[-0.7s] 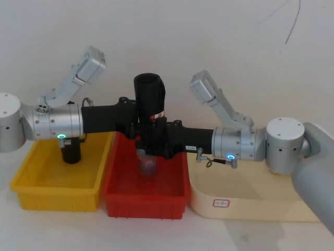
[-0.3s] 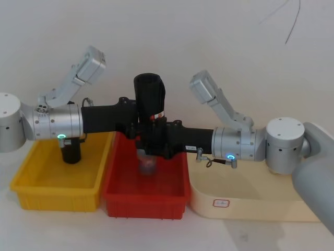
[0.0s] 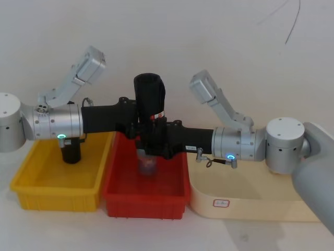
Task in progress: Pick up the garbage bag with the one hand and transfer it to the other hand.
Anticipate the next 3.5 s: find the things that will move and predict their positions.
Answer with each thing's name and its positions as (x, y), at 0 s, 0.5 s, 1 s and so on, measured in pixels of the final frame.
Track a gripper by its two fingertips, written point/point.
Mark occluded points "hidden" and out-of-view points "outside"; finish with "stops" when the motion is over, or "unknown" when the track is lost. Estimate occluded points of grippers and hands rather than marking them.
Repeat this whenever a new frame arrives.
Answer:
black garbage bag roll: (152, 111) (151, 112) (151, 111) (168, 105) (202, 99) (215, 111) (212, 133) (209, 154)
robot's left gripper: (162, 110)/(166, 121) (161, 108)/(167, 124) (159, 102)/(169, 130) stops
robot's right gripper: (135, 143)/(142, 130) (135, 143)/(142, 130) (136, 142)/(144, 129) (159, 132)/(168, 120) (194, 124)/(205, 114) (219, 124)/(231, 116) (221, 127)/(241, 114) (221, 129)/(244, 114)

